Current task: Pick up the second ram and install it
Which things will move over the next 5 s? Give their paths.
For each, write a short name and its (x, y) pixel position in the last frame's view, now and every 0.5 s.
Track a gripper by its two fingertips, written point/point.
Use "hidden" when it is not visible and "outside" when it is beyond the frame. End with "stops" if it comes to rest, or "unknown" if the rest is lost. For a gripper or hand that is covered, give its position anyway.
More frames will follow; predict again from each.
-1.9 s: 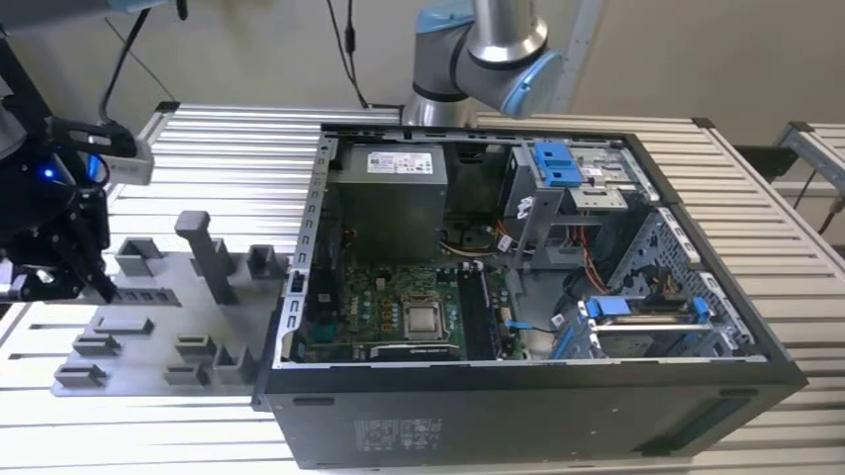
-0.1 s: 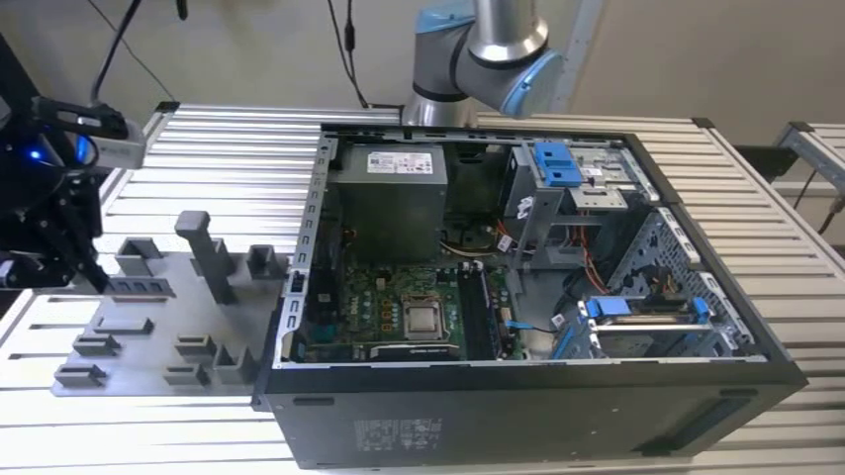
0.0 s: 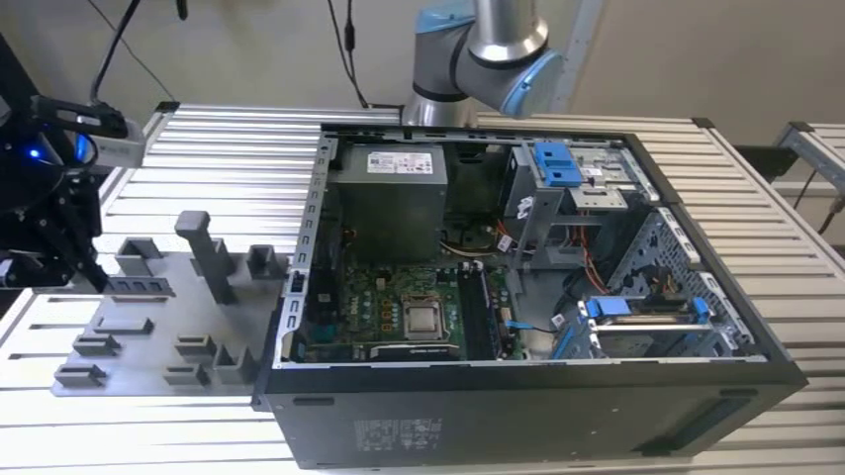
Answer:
RAM stick: (104, 286) (101, 283) (98, 280) (96, 278) (94, 274) (91, 271) (88, 267) (84, 263) (81, 257) (77, 254) (74, 251)
gripper: (97, 285)/(94, 289) (94, 283)/(92, 286) (92, 280)/(90, 284) (90, 277)/(88, 281) (88, 274)/(86, 278) (85, 271)/(83, 274) (82, 267)/(80, 270) (78, 262)/(76, 265) (74, 257)/(72, 261) (71, 253)/(69, 257) (69, 250)/(66, 254)

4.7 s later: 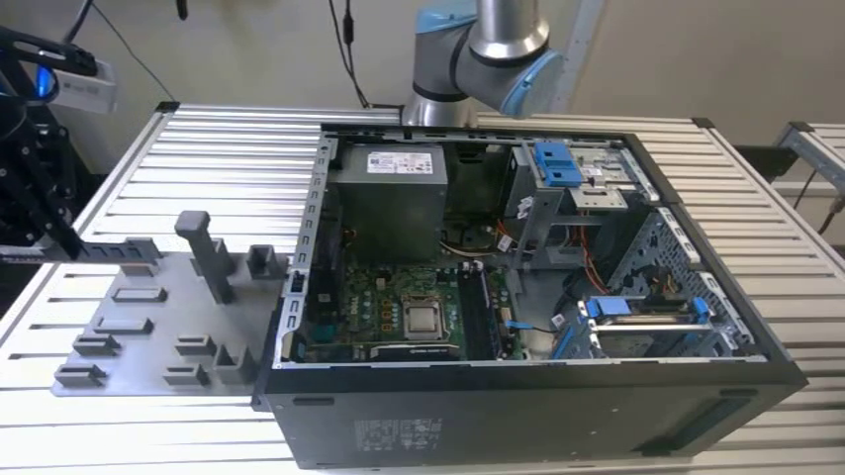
RAM stick: (75, 252) (74, 250) (72, 247) (69, 244) (66, 242) (64, 239) (62, 237) (59, 235) (58, 233) (55, 231) (52, 226)
gripper: (70, 252)/(68, 256) (68, 249)/(66, 253) (66, 246)/(63, 250) (64, 244)/(61, 248) (62, 242)/(60, 245) (60, 239)/(57, 242) (58, 236)/(55, 240) (56, 234)/(53, 237) (55, 232)/(52, 236) (53, 230)/(50, 233) (50, 226)/(47, 230)

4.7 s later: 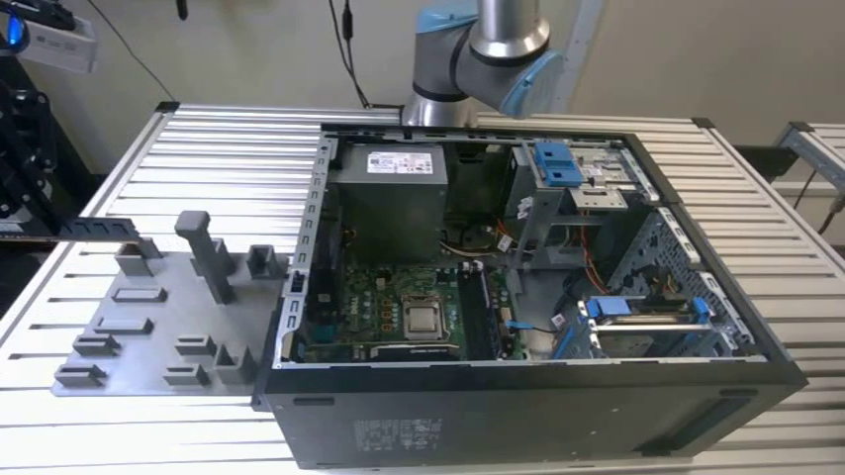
RAM stick: (54, 230) (51, 224) (47, 219) (44, 214) (41, 210) (38, 206) (35, 203) (38, 202) (42, 202) (53, 202) (66, 202)
gripper: (52, 228)/(49, 232) (49, 224)/(46, 228) (45, 220)/(42, 223) (41, 214)/(38, 218) (36, 209)/(33, 212) (32, 204)/(29, 207) (30, 201)/(27, 204) (30, 201)/(27, 204) (35, 201)/(32, 204) (49, 201)/(46, 204) (63, 201)/(60, 204)

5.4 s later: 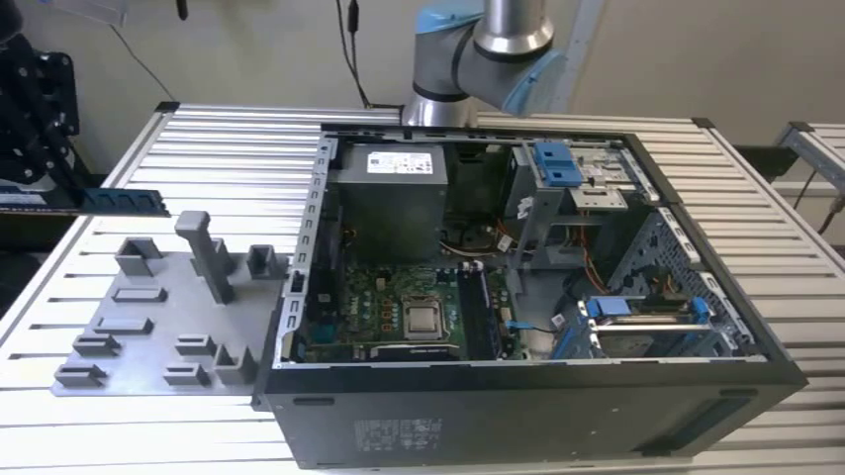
RAM stick: (75, 202) (86, 201) (97, 201) (109, 201) (121, 201) (132, 201) (144, 201) (162, 201) (180, 201) (197, 201) (219, 201)
gripper: (73, 201)/(70, 204) (85, 201)/(83, 204) (96, 201)/(94, 204) (107, 201)/(105, 205) (119, 201)/(116, 205) (129, 201)/(127, 205) (143, 201)/(140, 205) (161, 201)/(159, 205) (179, 201)/(177, 205) (197, 201)/(195, 205) (214, 201)/(213, 205)

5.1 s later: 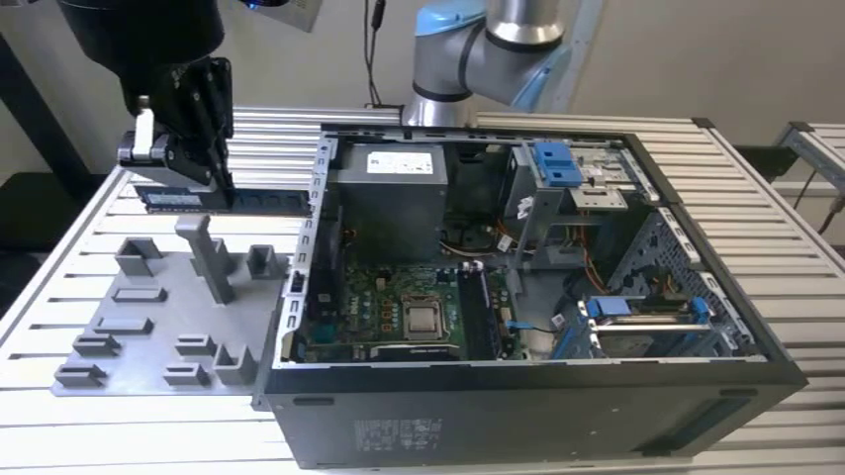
RAM stick: (223, 201) (240, 201) (258, 201) (277, 201) (296, 201) (315, 202) (333, 202) (349, 201) (365, 201) (381, 201) (400, 201)
gripper: (218, 201)/(216, 205) (235, 201)/(233, 205) (252, 201)/(251, 205) (270, 201)/(269, 205) (289, 202)/(288, 205) (308, 202)/(307, 205) (325, 202)/(325, 205) (341, 202)/(340, 205) (357, 202)/(356, 205) (374, 202)/(373, 205) (393, 202)/(393, 205)

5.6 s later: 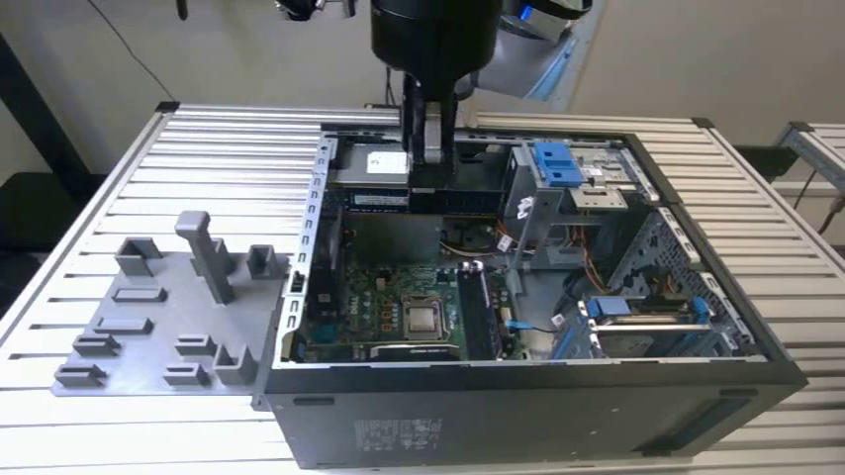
RAM stick: (422, 201) (444, 201) (462, 201) (479, 201) (491, 201) (496, 201) (498, 201) (502, 198) (507, 195) (510, 191) (514, 187)
gripper: (416, 202)/(416, 205) (435, 202)/(435, 205) (452, 202)/(453, 205) (469, 202)/(469, 206) (483, 202)/(483, 206) (489, 202)/(490, 206) (489, 202)/(490, 205) (493, 202)/(494, 205) (499, 199)/(500, 202) (503, 193)/(504, 196) (508, 189)/(509, 192)

